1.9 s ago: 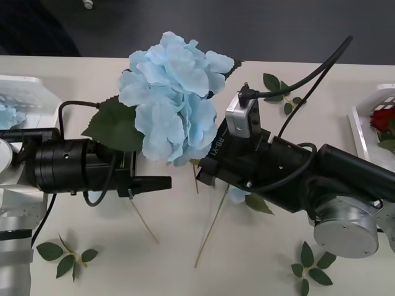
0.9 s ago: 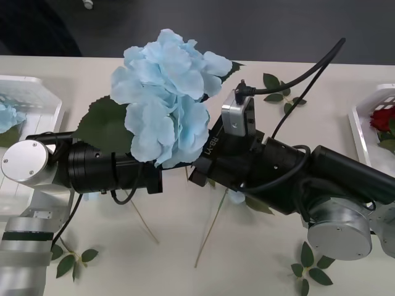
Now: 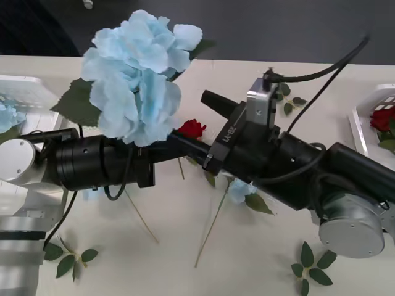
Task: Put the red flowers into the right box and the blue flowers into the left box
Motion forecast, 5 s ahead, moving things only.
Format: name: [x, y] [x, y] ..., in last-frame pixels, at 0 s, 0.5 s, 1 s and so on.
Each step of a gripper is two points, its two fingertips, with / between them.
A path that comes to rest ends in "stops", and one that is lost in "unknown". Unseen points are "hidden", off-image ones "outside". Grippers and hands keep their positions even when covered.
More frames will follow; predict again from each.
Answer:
blue hydrangea flower: [133, 85] [49, 77] hidden hidden hidden [5, 136] [56, 141] stops
robot's left gripper: [184, 147]/[184, 146] [103, 145]/[103, 145] [22, 156]/[21, 156] outside outside outside [1, 147]/outside [29, 145]/[4, 164] [72, 154]/[54, 180] [110, 177]/[84, 203] [128, 181]/[96, 202]
robot's right gripper: [172, 128]/[202, 95] [275, 112]/[300, 93] [273, 164]/[289, 163] [234, 176]/[258, 198] [218, 180]/[244, 205] [218, 192]/[246, 215] [228, 195]/[258, 218] [215, 188]/[244, 211] [211, 185]/[239, 207] [217, 189]/[245, 211] [215, 192]/[237, 211]

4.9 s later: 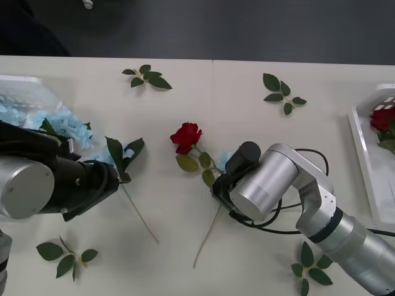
blue hydrangea flower: [114, 176] [114, 176] [114, 176] [113, 172] [110, 161] [108, 151] [77, 133] [30, 114] [4, 114] [2, 115] [4, 121]
blue hydrangea flower: [235, 192] [243, 194] [250, 196] [255, 197] [258, 195] [261, 193] stops
robot's left gripper: [126, 179]/[94, 201] [130, 187]/[99, 208] [135, 187]/[107, 208] [126, 192]/[115, 201] [126, 193]/[125, 193] [123, 177]/[123, 177] [96, 161]/[96, 161] [33, 149]/[33, 149] outside outside outside
robot's right gripper: [213, 190]/[240, 213] [225, 200]/[228, 203] [231, 199]/[231, 199] [254, 202]/[254, 202] [250, 191]/[266, 200] [247, 188]/[270, 201] [239, 204]/[263, 214] [232, 203]/[257, 213] [228, 205]/[251, 214] [229, 202]/[252, 210] [229, 202]/[251, 209]

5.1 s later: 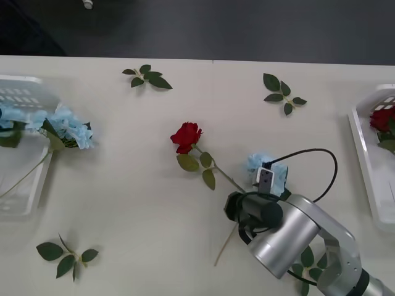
blue hydrangea flower: [262, 192] [261, 189] [261, 186] [269, 167] [289, 122] [278, 99] [258, 85] [221, 88] [179, 90] [151, 92] [149, 95]
robot's left gripper: outside outside outside [37, 130]/[8, 138] [92, 145]/[61, 142] [92, 159]/[80, 141] [102, 174]/[98, 143] [125, 179]/[121, 145] [159, 171]/[149, 141] [172, 168]/[159, 141] [167, 160]/[163, 151]
robot's right gripper: [230, 202]/[252, 210] [236, 202]/[251, 207] [244, 205]/[244, 206] [257, 181]/[257, 181] [269, 148]/[269, 148] [274, 125]/[274, 125] [235, 113]/[235, 113] [212, 122]/[212, 122] [165, 118]/[165, 118] [148, 123]/[148, 123] [150, 131]/[150, 131]

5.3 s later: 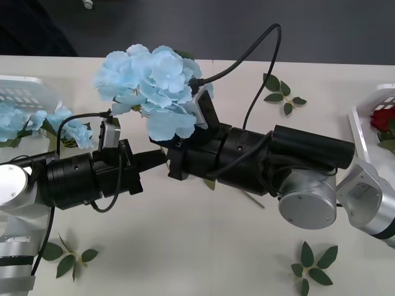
blue hydrangea flower: [154, 100] [113, 95] [73, 90] [48, 88] hidden hidden hidden hidden [14, 134] stops
robot's left gripper: [165, 155]/[165, 155] [165, 154]/[165, 153] [143, 155]/[143, 155] [75, 157]/[75, 157] outside outside outside outside outside outside [32, 156]/[15, 147]
robot's right gripper: [150, 131]/[150, 131] [145, 139]/[158, 124] [144, 149]/[171, 118] [172, 116]/[201, 91] [203, 140]/[232, 126] [196, 161]/[227, 148] [197, 156]/[226, 146] [209, 161]/[235, 147] [208, 164]/[231, 145] [200, 173]/[222, 153] [209, 172]/[229, 149]

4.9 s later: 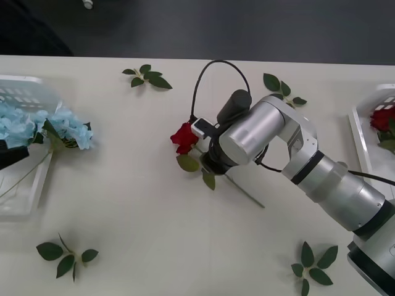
red rose: [203, 159] [203, 159] [203, 159] [203, 159] [203, 159] [203, 159] [203, 159] [217, 153] [231, 146] [297, 93] [393, 40]
robot's left gripper: [25, 150]/[7, 144] [65, 171]/[54, 151] [73, 184]/[68, 156] [66, 167]/[60, 138] [66, 164]/[60, 134] stops
robot's right gripper: [205, 170]/[226, 147] [203, 167]/[223, 144] [208, 171]/[228, 147] [211, 183]/[231, 157] [211, 195]/[231, 170] [209, 193]/[228, 167] [208, 190]/[226, 170] [218, 180]/[218, 180] [245, 169]/[245, 169] [296, 130]/[297, 130] outside

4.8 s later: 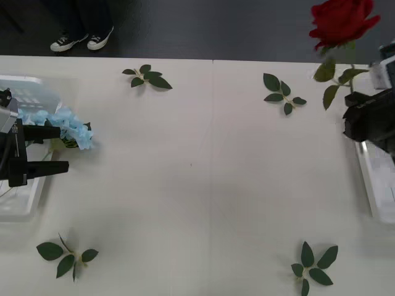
red rose: [346, 54] hidden hidden hidden hidden [372, 190] stops
robot's right gripper: [360, 93]/[360, 93] outside outside outside outside outside [390, 168]/outside outside outside [381, 189]/[385, 156] outside

